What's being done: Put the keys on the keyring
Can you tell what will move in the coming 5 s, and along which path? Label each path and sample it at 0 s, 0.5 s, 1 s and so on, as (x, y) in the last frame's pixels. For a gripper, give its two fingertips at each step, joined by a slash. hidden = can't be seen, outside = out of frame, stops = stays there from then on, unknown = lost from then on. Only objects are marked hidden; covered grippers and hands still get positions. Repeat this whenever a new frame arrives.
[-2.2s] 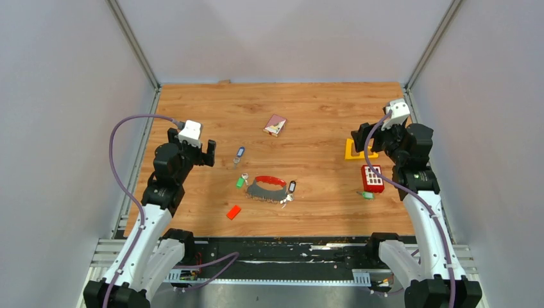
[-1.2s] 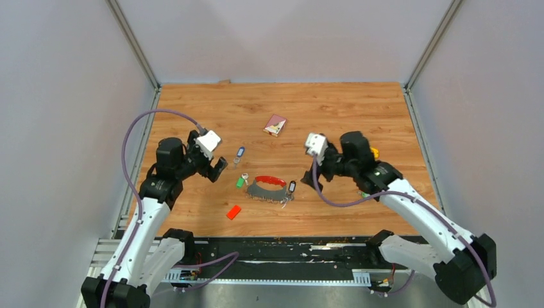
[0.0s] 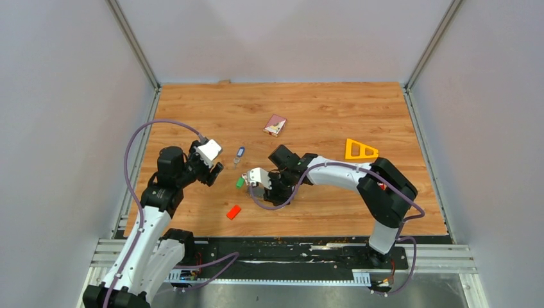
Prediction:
metal keyring holder with red handle: (268, 189) (264, 174) (261, 165) (260, 162) (259, 159) (259, 159) (259, 159) (259, 160) (260, 162) (270, 158) (272, 165)
key with green tag: (242, 180) (240, 174) stops
robot's left gripper: (209, 154)/(222, 167) (209, 155)/(222, 167) (214, 155)/(226, 168) (212, 156)/(224, 170) (211, 158)/(224, 171) (211, 159)/(224, 172) (211, 159)/(224, 172) (212, 159)/(224, 172) (215, 159)/(226, 173) (241, 146)/(246, 159) (269, 143)/(269, 152)
robot's right gripper: (275, 205)/(274, 192) (272, 203)/(271, 199) (276, 189)/(276, 189) (264, 174)/(266, 168) (270, 168)/(273, 162) (266, 167)/(268, 163) (265, 167)/(268, 164) (265, 165)/(266, 164) (271, 164)/(271, 163) (281, 153)/(281, 153) (282, 153)/(282, 152)

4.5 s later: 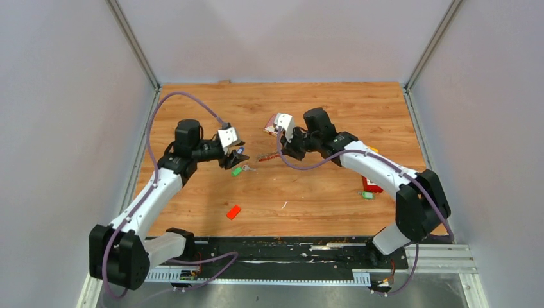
metal keyring holder with red handle: (270, 157) (272, 165) (273, 171) (274, 170) (275, 170) (276, 170) (277, 173) stops
robot's left gripper: (245, 144)/(249, 157) (270, 145)/(270, 153) (279, 159)/(279, 163) (282, 161)/(282, 162) (281, 162)/(281, 162) (277, 160)/(277, 160) (276, 166)/(276, 166) (277, 166)/(277, 166) (278, 167)/(278, 167) (279, 162)/(279, 162) (279, 162)/(279, 162)
robot's right gripper: (281, 152)/(281, 152) (282, 154)/(282, 153) (285, 162)/(285, 161) (286, 161)/(286, 161) (286, 162)/(286, 158) (284, 163)/(285, 156) (283, 166)/(283, 160) (283, 170)/(283, 166) (284, 170)/(284, 166) (290, 170)/(291, 161) (282, 180)/(283, 170)

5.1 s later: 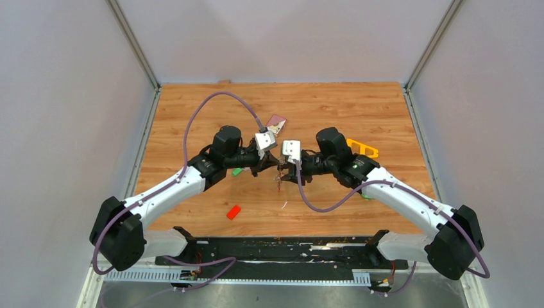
metal keyring holder with red handle: (280, 174) (280, 174) (280, 174) (281, 174) (280, 174) (277, 174) (279, 178) (282, 182) stops
robot's left gripper: (279, 163)/(279, 163) (279, 163)/(279, 163) (279, 163)/(279, 163) (279, 163)/(279, 163) (279, 164)/(279, 164) (279, 164)/(279, 164) (280, 166)/(280, 166) (283, 171)/(283, 171) stops
robot's right gripper: (281, 178)/(282, 169) (282, 171)/(282, 167) (283, 176)/(284, 168) (286, 182)/(285, 171) (284, 188)/(282, 175) (284, 181)/(284, 176) (285, 178)/(285, 168) (289, 178)/(291, 164) (289, 173)/(289, 172) (291, 172)/(292, 165) (282, 174)/(283, 169)

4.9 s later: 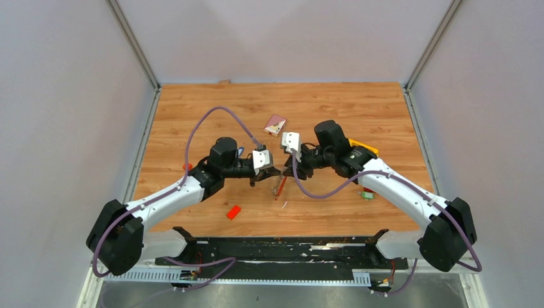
metal keyring holder with red handle: (280, 184) (279, 183) (285, 184) (288, 185) (290, 187) (292, 187) (291, 186) (288, 182) (287, 182) (289, 185) (291, 185)
robot's left gripper: (281, 173)/(281, 173) (280, 174)/(280, 174) (280, 171)/(280, 177) (280, 172)/(280, 181) (283, 166)/(283, 177) (286, 168)/(287, 179) (287, 170)/(287, 173) (286, 173)/(286, 173) (285, 175)/(285, 175) (289, 177)/(289, 177) (290, 178)/(290, 178)
robot's right gripper: (283, 174)/(284, 167) (283, 173)/(283, 173) (289, 171)/(289, 170) (291, 174)/(291, 174) (291, 175)/(291, 175) (291, 176)/(291, 175) (292, 176)/(291, 175) (294, 173)/(294, 172) (298, 178)/(298, 169) (295, 178)/(294, 172) (293, 179)/(293, 174)

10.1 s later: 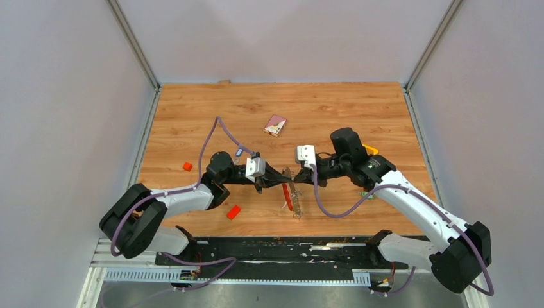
robot's left gripper: (292, 180)/(292, 180) (289, 170)/(289, 177) (289, 177)/(288, 182) (291, 179)/(291, 183) (294, 179)/(294, 180) (290, 179)/(289, 187) (289, 183)/(287, 190) (293, 180)/(293, 187) (293, 179)/(293, 184) (294, 179)/(294, 181) (294, 179)/(294, 179)

